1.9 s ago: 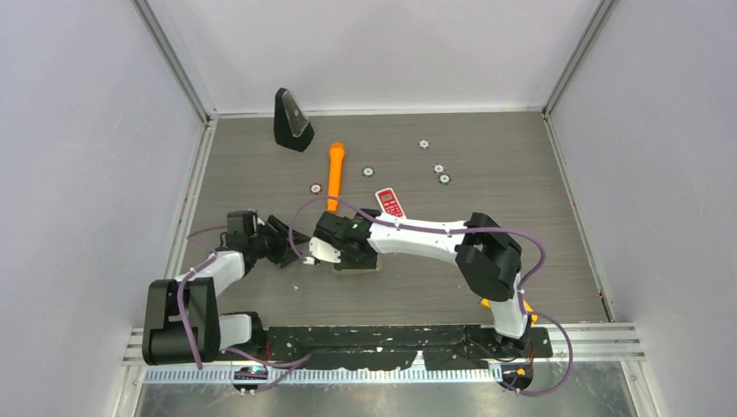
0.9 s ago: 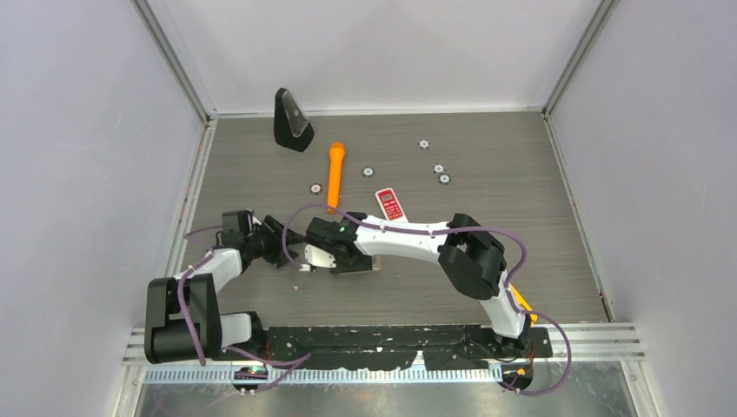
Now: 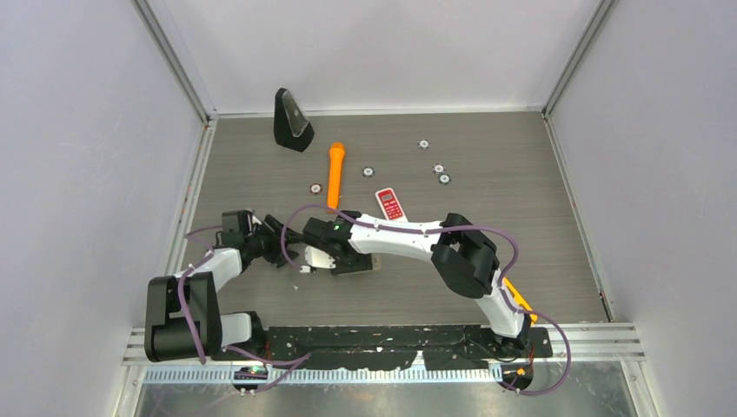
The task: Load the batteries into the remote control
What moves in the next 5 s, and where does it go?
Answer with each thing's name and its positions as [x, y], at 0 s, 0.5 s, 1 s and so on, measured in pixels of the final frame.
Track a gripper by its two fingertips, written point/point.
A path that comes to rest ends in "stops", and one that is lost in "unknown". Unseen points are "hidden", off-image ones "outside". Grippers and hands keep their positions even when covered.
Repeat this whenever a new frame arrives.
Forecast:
robot's left gripper: [298, 252]/[305, 237] [298, 252]/[305, 237] [297, 252]/[305, 238] [294, 256]/[303, 240] [279, 256]/[297, 236] [289, 263]/[309, 247] [310, 276]/[329, 259] [316, 272]/[333, 256] [320, 271]/[337, 255] [314, 273]/[332, 257] [312, 272]/[326, 260]
robot's right gripper: [369, 265]/[368, 256] [369, 265]/[368, 256] [366, 267]/[364, 254] [362, 266]/[361, 250] [376, 244]/[397, 211] [371, 238]/[393, 232] [350, 256]/[376, 248] [359, 261]/[384, 252] [361, 259]/[380, 253] stops

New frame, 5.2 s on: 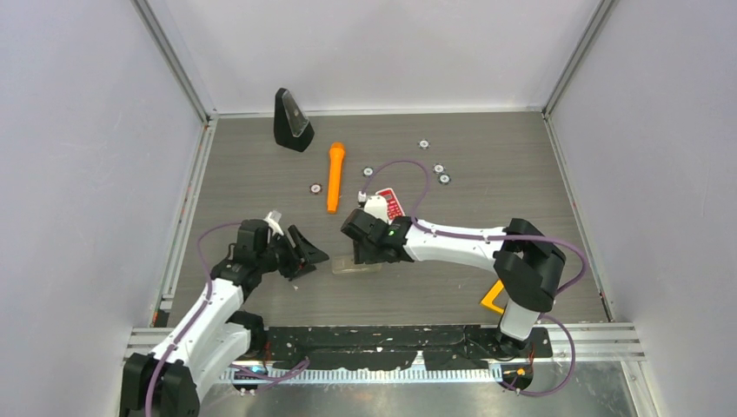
robot's left gripper: [316, 266]/[327, 256] [341, 263]/[347, 257] [354, 264]/[356, 262] [357, 266]/[358, 265] [357, 270]/[357, 269] [356, 273]/[356, 272] [356, 273]/[356, 272] [355, 270]/[356, 269] [344, 265]/[348, 262] stops

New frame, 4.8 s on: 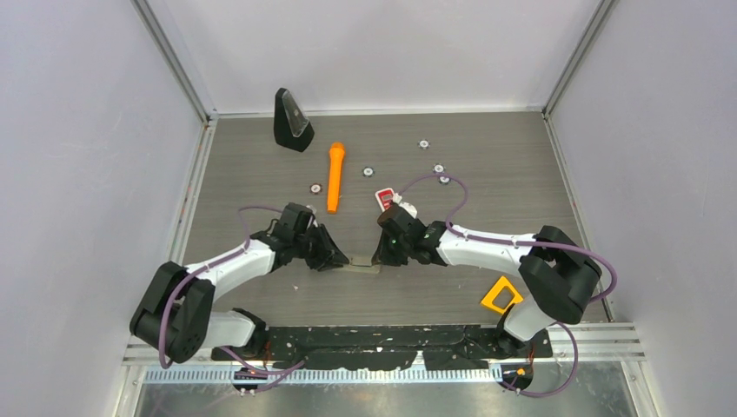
robot's left gripper: [343, 263]/[347, 259] [345, 258]/[349, 255] [342, 259]/[346, 256] [342, 259]/[347, 256] [343, 259]/[347, 256] [343, 258]/[348, 255] [343, 258]/[348, 255] [343, 257]/[348, 254] [335, 242]/[345, 237] [272, 229]/[296, 219] [258, 240]/[287, 230]
robot's right gripper: [374, 260]/[375, 260] [371, 262]/[372, 262] [368, 262]/[369, 262] [369, 265]/[369, 265] [367, 264]/[371, 265] [364, 258]/[378, 260] [356, 254]/[358, 253] [361, 263]/[362, 263] [360, 249]/[366, 247] [349, 266]/[372, 244] [349, 275]/[359, 256]

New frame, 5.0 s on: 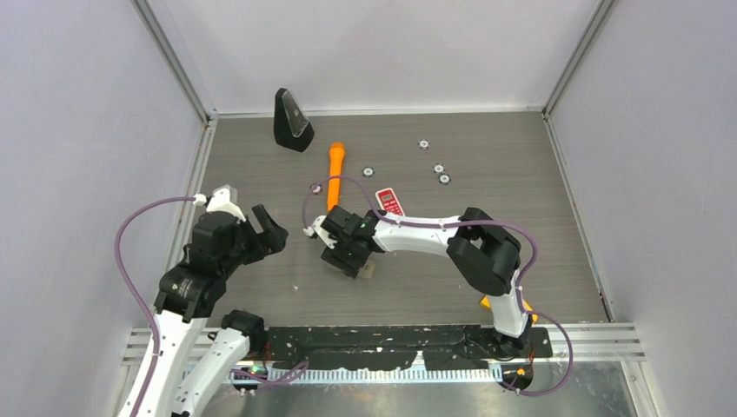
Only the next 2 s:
grey-beige remote control: [350, 264] [366, 234] stops
robot's left gripper: [258, 241]/[286, 231] [266, 247]/[297, 238] [267, 258]/[298, 248] [237, 258]/[269, 250] [206, 275]/[238, 271]
robot's right gripper: [350, 272]/[358, 256] [362, 239]/[376, 229] [351, 240]/[378, 226] [422, 203]/[459, 200] [573, 207]/[603, 217]

